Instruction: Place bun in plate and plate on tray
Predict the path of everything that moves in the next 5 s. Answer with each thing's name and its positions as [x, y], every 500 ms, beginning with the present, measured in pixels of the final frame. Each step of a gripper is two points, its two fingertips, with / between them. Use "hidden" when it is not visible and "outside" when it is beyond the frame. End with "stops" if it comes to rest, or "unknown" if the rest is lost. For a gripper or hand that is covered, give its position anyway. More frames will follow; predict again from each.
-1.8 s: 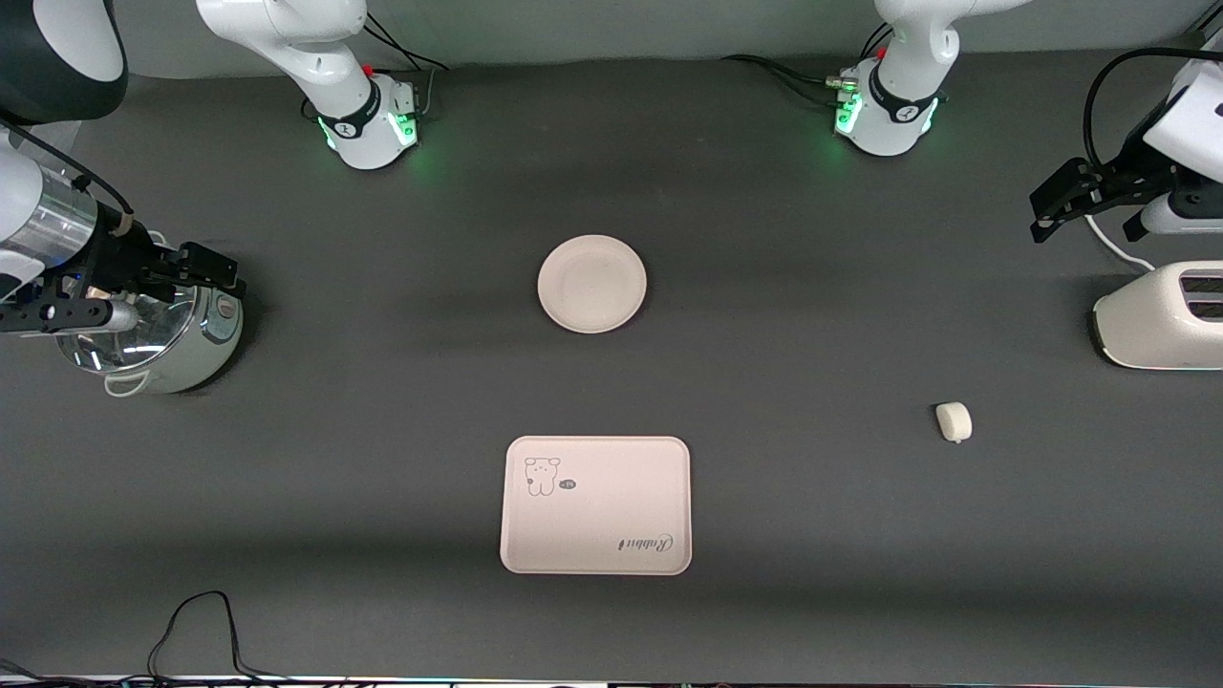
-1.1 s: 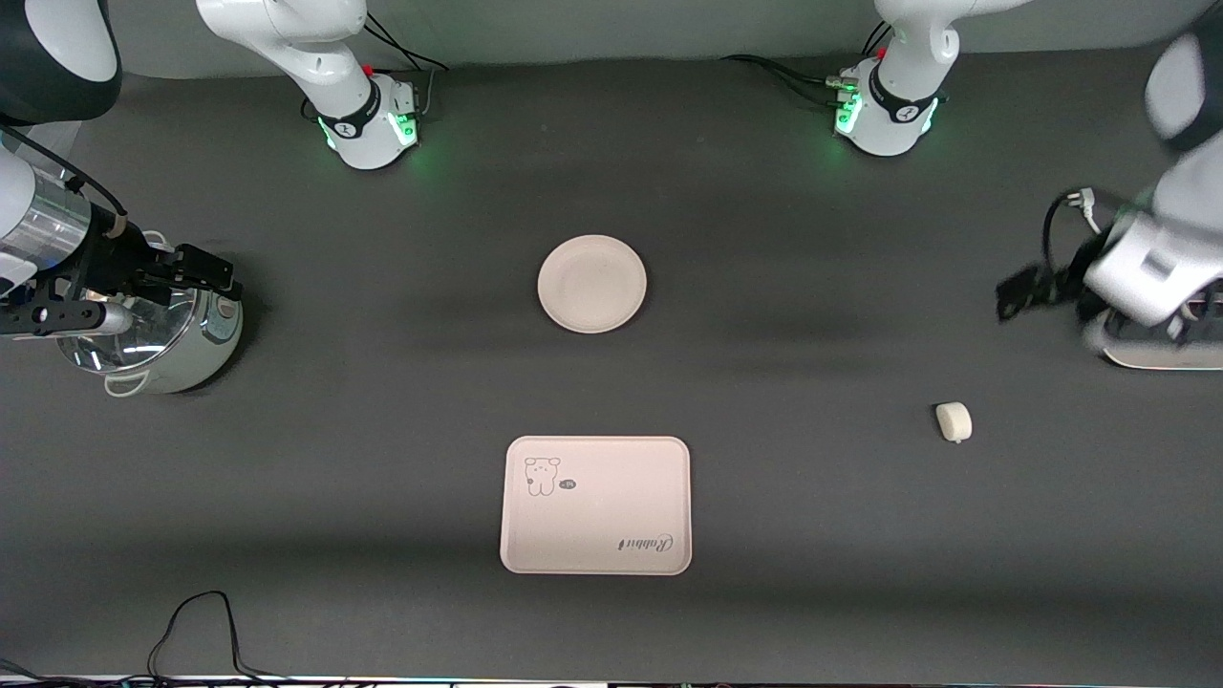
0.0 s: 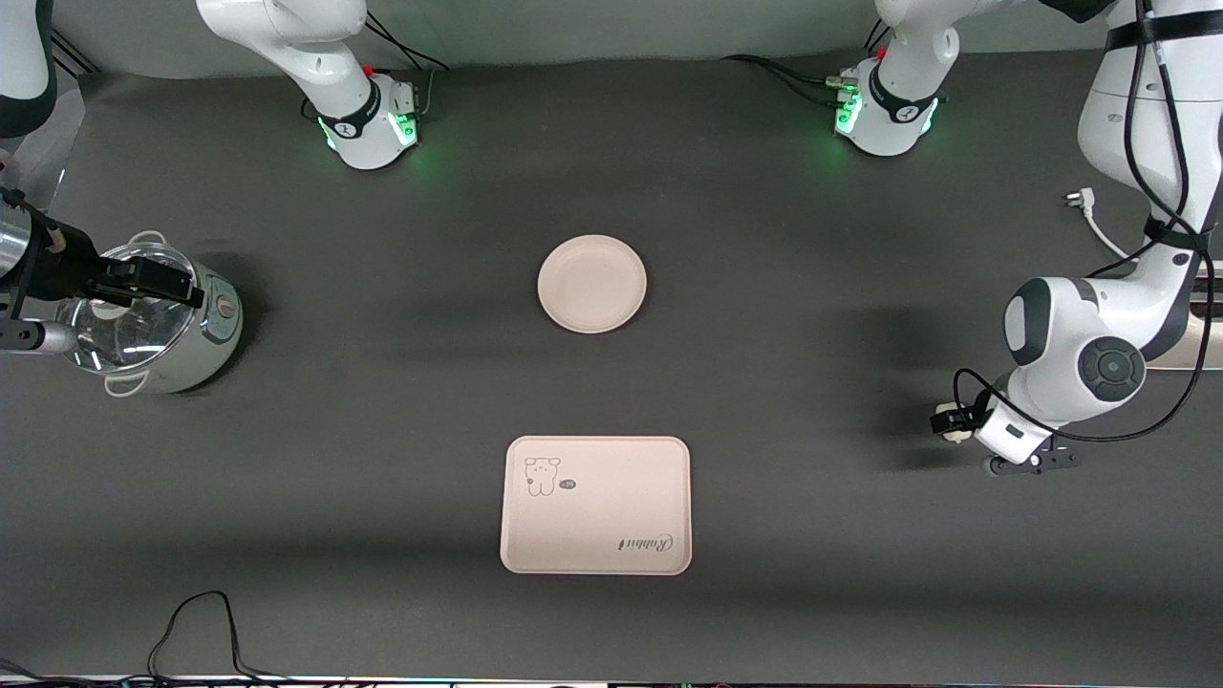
small white bun: [954, 420] [957, 422] [963, 420] hidden hidden hidden [592, 289] [592, 290] [592, 290] hidden hidden
robot's left gripper: [939, 429]/[987, 422] [945, 424]/[969, 419] [956, 418]/[970, 415] [851, 341]/[868, 340] [685, 258]/[703, 257] [616, 286]/[632, 284] [588, 288]/[603, 285] [582, 286]/[600, 283] [571, 287]/[605, 281] [566, 298]/[614, 288] [580, 324]/[634, 314]
robot's right gripper: [135, 299]/[199, 300] [113, 286]/[179, 289] [99, 281]/[163, 287] [114, 305]/[176, 312] [135, 315]/[196, 322] [235, 367]/[295, 371] [285, 374]/[344, 374] [287, 375]/[346, 378] [288, 374]/[347, 378] [287, 375]/[346, 379] [307, 372]/[365, 377]

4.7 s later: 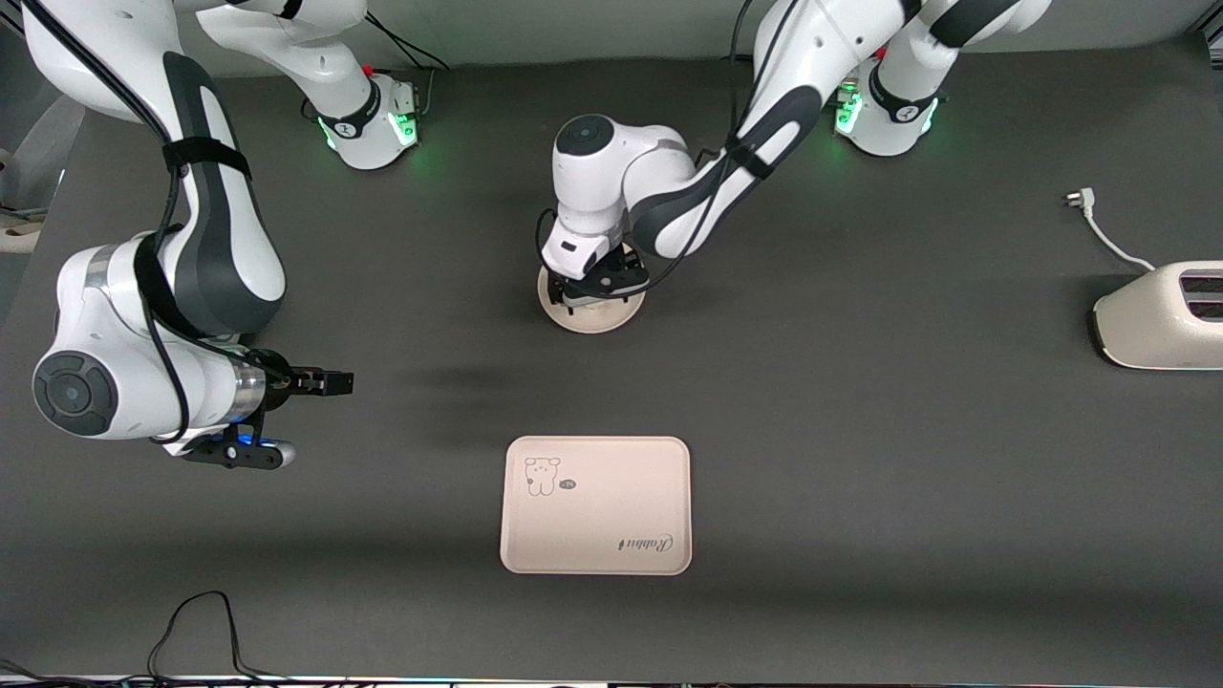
robot's left gripper: [570, 309]/[620, 298] [601, 342]/[658, 336] [715, 360]/[778, 368] [966, 360]/[1041, 376] [1031, 298]/[1114, 308] [1047, 301]/[1130, 307] [1047, 301]/[1131, 307] [1046, 310]/[1128, 310] [1049, 323]/[1131, 323] [1042, 327]/[1123, 327] [1042, 329]/[1123, 329]
robot's right gripper: [289, 374]/[348, 380] [341, 370]/[397, 377] [436, 349]/[490, 361] [506, 294]/[558, 300] [520, 296]/[567, 302] [522, 279]/[568, 284] [524, 272]/[567, 276] [533, 274]/[558, 276] [544, 275]/[553, 276] [549, 275]/[552, 275] [536, 273]/[539, 274]

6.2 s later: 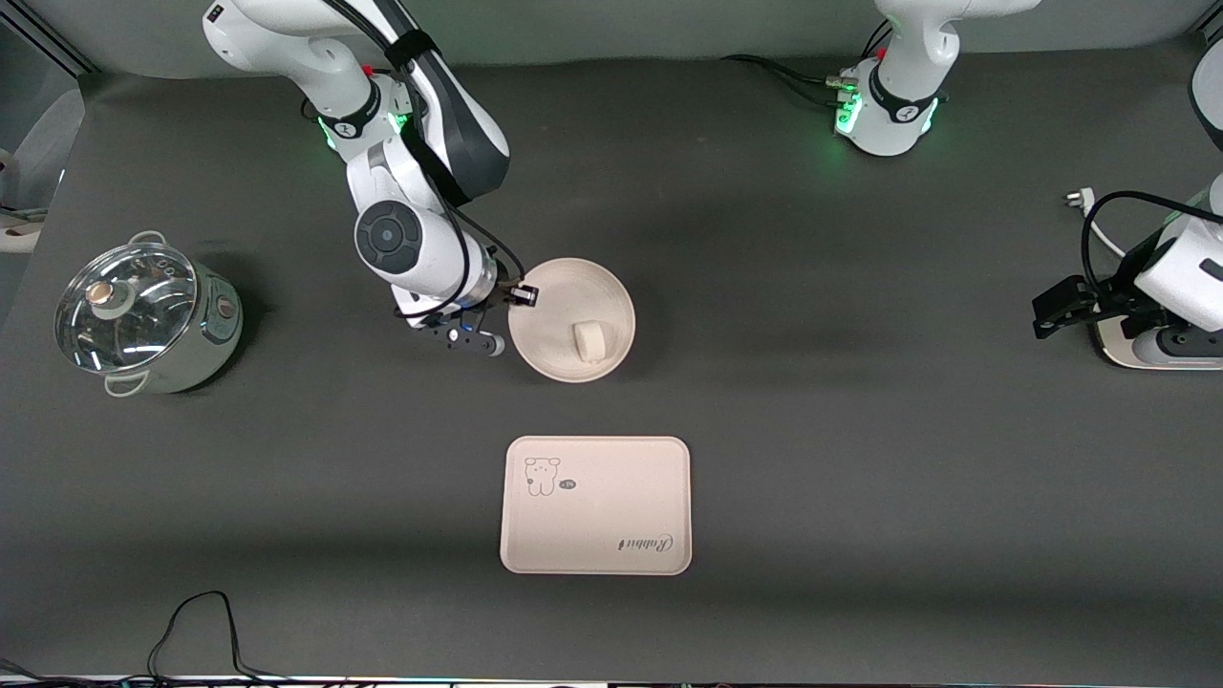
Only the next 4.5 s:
small white bun: [590, 342] [595, 407] [599, 462] [604, 487] [610, 505] [613, 516] stops
round cream plate: [571, 319] [578, 384] [583, 439] [590, 464] [597, 481] [602, 491] stops
robot's right gripper: [515, 299]/[518, 300] [521, 360]/[524, 360] [529, 416]/[531, 417] [550, 447]/[552, 448] [554, 454]/[557, 456] [532, 459]/[554, 471] [501, 465]/[544, 487] [373, 450]/[428, 462] [254, 407]/[320, 413] [159, 369]/[227, 373]

